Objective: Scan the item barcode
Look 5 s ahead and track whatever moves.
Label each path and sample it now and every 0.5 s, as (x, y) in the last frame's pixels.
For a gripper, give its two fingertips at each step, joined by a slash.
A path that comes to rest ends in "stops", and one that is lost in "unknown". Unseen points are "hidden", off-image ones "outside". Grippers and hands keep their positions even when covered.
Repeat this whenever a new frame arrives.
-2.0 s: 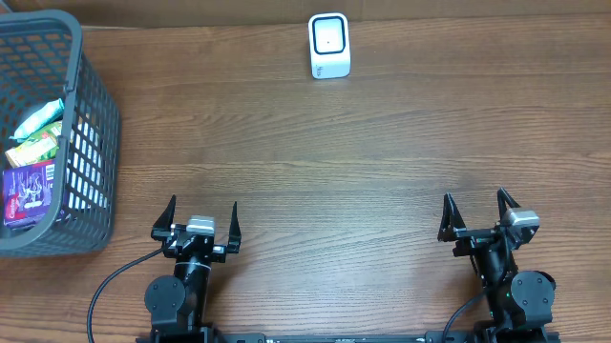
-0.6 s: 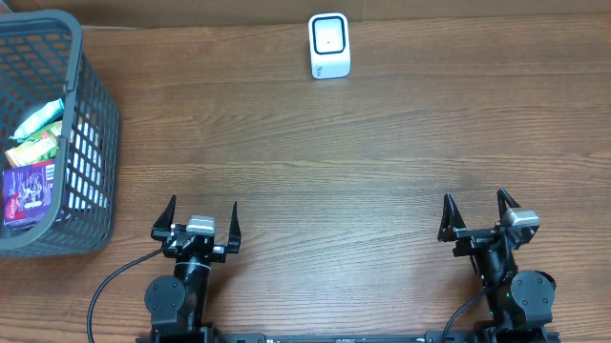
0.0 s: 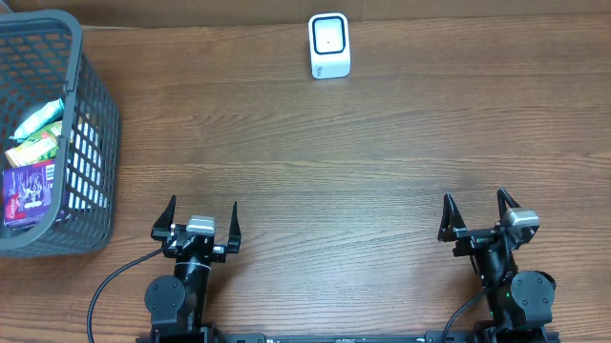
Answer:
robot's left gripper: (176, 199)/(229, 205) (176, 199)/(229, 205) (176, 199)/(229, 204) (167, 195)/(222, 197) (150, 147)/(210, 146) (148, 63)/(207, 62) outside outside/(12, 143) (22, 205)/(49, 176) (38, 213)/(64, 191) (53, 206)/(54, 206)
robot's right gripper: (447, 196)/(498, 191) (447, 196)/(498, 191) (446, 196)/(498, 191) (448, 193)/(503, 182) (453, 169)/(512, 154) (431, 127)/(485, 115) (402, 133)/(444, 124) (397, 134)/(437, 128) stops

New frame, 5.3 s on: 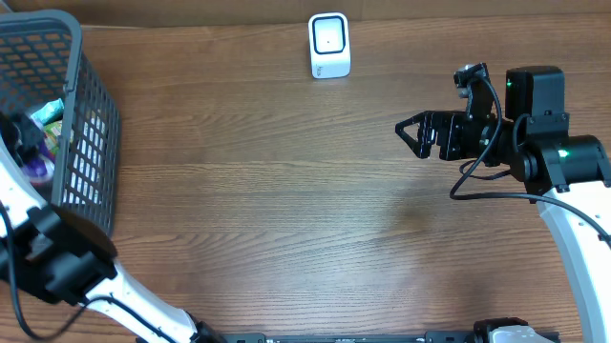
purple packet: (33, 154) (102, 75) (261, 111) (331, 160) (338, 162) stops
white tube with gold cap: hidden hidden hidden hidden hidden hidden hidden hidden (63, 141) (27, 93) (270, 95)
robot's left gripper: (29, 160)/(29, 160) (15, 52)/(16, 52) (279, 130)/(279, 130) (334, 174)/(353, 168) (249, 76)/(301, 60) outside/(8, 79) (29, 178)/(65, 147) (69, 181)/(98, 163) (77, 159)/(79, 158) (11, 47)/(14, 45) (271, 113)/(273, 113)

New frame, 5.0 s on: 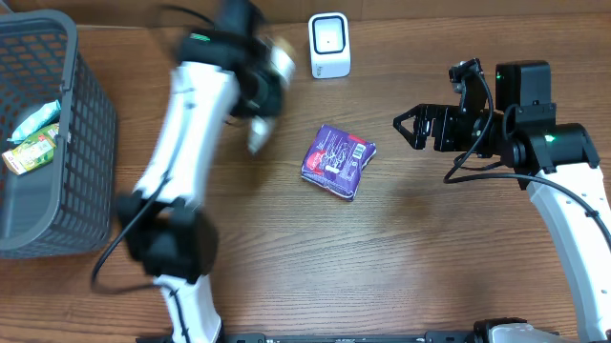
white tube with gold cap: (270, 95) (299, 146) stops
robot's left gripper: (271, 113)/(273, 113) (287, 158)/(307, 159) (274, 94)/(301, 92) outside/(25, 53) (24, 132)/(45, 107) (17, 137)/(48, 101) (13, 133)/(44, 97) (29, 153)/(55, 115) (47, 166)/(70, 127) outside/(21, 104) outside/(29, 122)
robot's right gripper: (395, 128)/(434, 126) (395, 130)/(434, 128) (395, 129)/(435, 127) (395, 130)/(435, 128) (395, 131)/(435, 130) (395, 133)/(435, 132) (397, 133)/(437, 132) (397, 134)/(437, 133) (397, 134)/(437, 132) (397, 134)/(437, 133) (397, 142)/(438, 140)

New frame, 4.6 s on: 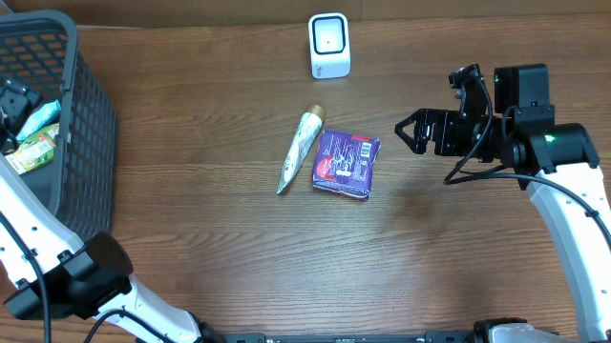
robot's left gripper: outside/(26, 109) (5, 178)/(39, 124) outside outside outside/(25, 106) (23, 141)/(62, 121) (37, 146)/(73, 134) (31, 151)/(71, 138) (52, 143)/(54, 143) (55, 143)/(55, 143) (17, 116)/(17, 115)
robot's right gripper: (397, 135)/(437, 134) (397, 144)/(438, 141) (398, 152)/(439, 148) (399, 153)/(439, 150) (401, 158)/(442, 155) (401, 160)/(442, 157) (401, 161)/(442, 158) stops

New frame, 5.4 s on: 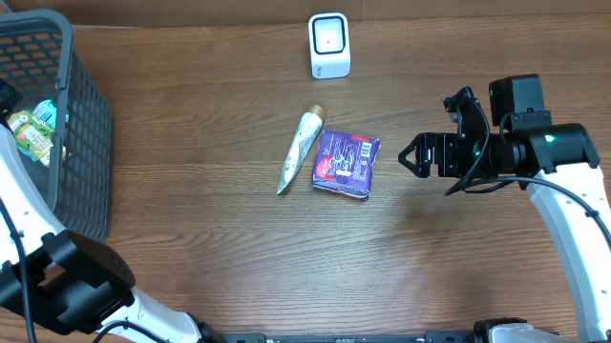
green snack packet: (36, 138) (36, 138) hidden hidden hidden hidden (199, 42) (274, 125) (278, 147) stops
robot's left gripper: outside outside/(30, 115) (32, 162)/(55, 141) (31, 163)/(57, 140) (46, 158)/(47, 157) outside (196, 65)/(196, 65) (274, 144)/(275, 144) (262, 109)/(295, 114) (24, 33)/outside outside

